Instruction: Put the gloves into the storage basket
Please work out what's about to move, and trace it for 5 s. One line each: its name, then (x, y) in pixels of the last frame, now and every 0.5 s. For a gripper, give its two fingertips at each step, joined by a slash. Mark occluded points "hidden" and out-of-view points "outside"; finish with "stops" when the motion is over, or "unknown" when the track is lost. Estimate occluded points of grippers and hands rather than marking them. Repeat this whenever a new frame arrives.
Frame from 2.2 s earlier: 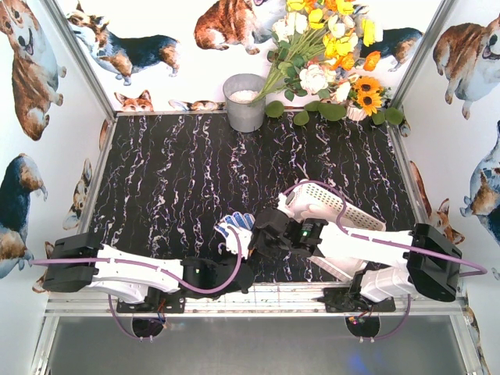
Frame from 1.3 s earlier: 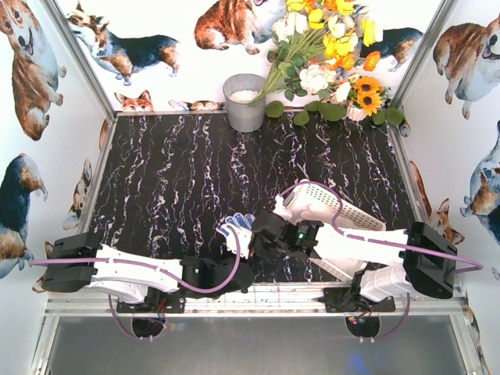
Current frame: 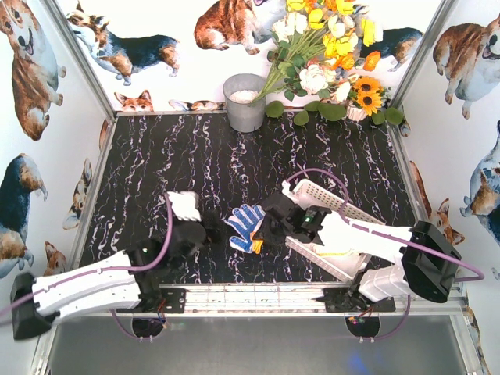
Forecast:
blue dotted work glove: (247, 229) (246, 219) (258, 209) (275, 208) (290, 211) (295, 210) (303, 212) (307, 213) (317, 221) (321, 224) (322, 225)
left gripper: (216, 218)/(220, 242) (202, 202)/(205, 227) (201, 188)/(201, 214) stops
right gripper: (253, 236)/(256, 239) (251, 220)/(254, 224) (263, 206)/(266, 208) (281, 204)/(284, 207) (296, 209)/(299, 211) (303, 210)/(306, 212) (314, 213)/(317, 215) (321, 216)/(324, 218) (328, 220)/(331, 221) stops

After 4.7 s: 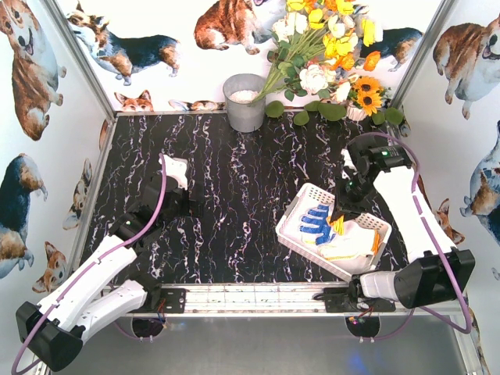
blue dotted work glove: (321, 224) (322, 226) (324, 227) (323, 229) (326, 229) (331, 230) (335, 231) (340, 233) stops
right gripper: (330, 220)/(334, 222) (332, 222)/(335, 223) (334, 223)/(337, 224) (332, 223)/(335, 225) (336, 224)/(340, 226) (340, 223)/(351, 227) (340, 220)/(362, 227) (343, 216)/(369, 225) (348, 221)/(371, 230) (351, 229)/(370, 239) (352, 232)/(367, 243)

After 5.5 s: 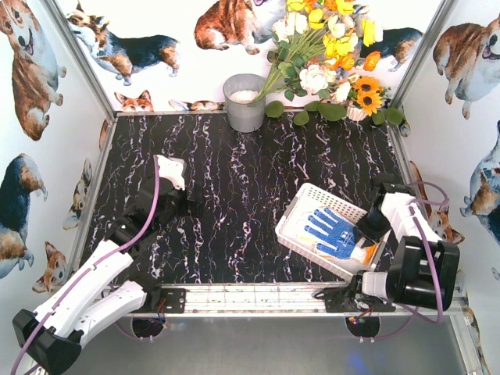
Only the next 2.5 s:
left gripper: (198, 187)/(198, 213) (198, 187)/(198, 213) (183, 181)/(188, 206) (145, 164)/(161, 188) (125, 194)/(164, 199) (129, 184)/(173, 188)
right gripper: (352, 235)/(365, 247) (353, 221)/(371, 236) (351, 210)/(374, 226) (346, 205)/(372, 219) (338, 209)/(371, 219) (328, 187)/(367, 194)

